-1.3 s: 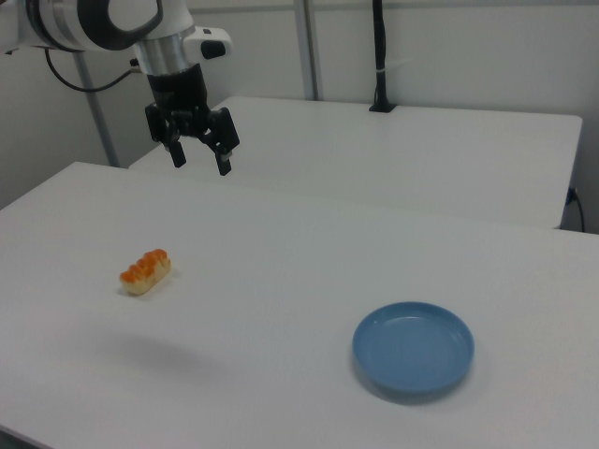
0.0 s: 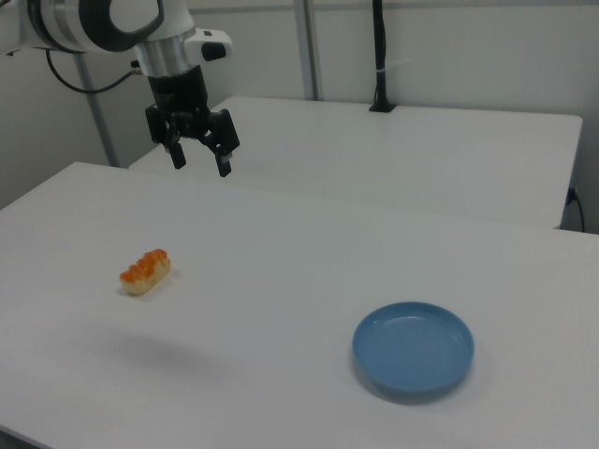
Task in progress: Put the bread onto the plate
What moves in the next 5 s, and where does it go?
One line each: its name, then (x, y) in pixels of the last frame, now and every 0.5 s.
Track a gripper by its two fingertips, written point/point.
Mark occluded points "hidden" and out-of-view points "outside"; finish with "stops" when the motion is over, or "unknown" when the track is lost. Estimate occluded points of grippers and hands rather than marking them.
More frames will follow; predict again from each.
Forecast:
orange-topped bread loaf: (145, 272) (145, 272) (145, 272) (145, 272) (149, 270) (156, 265) (228, 268) (308, 271) (358, 286) (380, 311) (402, 336)
gripper: (224, 174)/(183, 167) (195, 189)/(153, 185) (169, 236)/(132, 231) (157, 253)/(128, 244) (162, 271)/(134, 263) (159, 269)/(149, 265) (214, 232)/(203, 229) (325, 249)/(310, 246) (387, 295)/(369, 291) (410, 326)/(392, 321) (428, 341)/(389, 332)

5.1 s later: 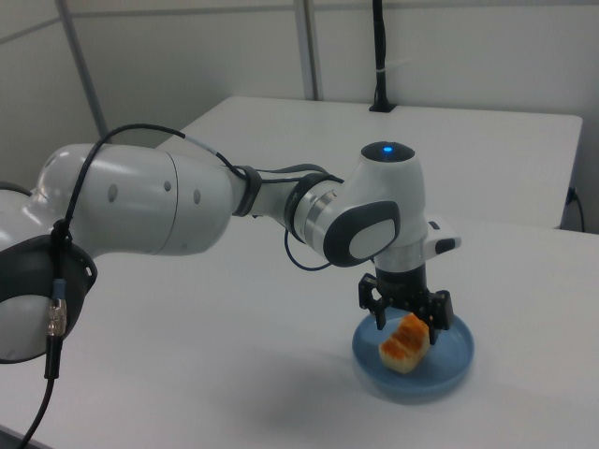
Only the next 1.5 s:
gripper: (432, 341)/(385, 329) (418, 298)/(372, 281) (312, 211)/(276, 196) (241, 167)/(206, 153)

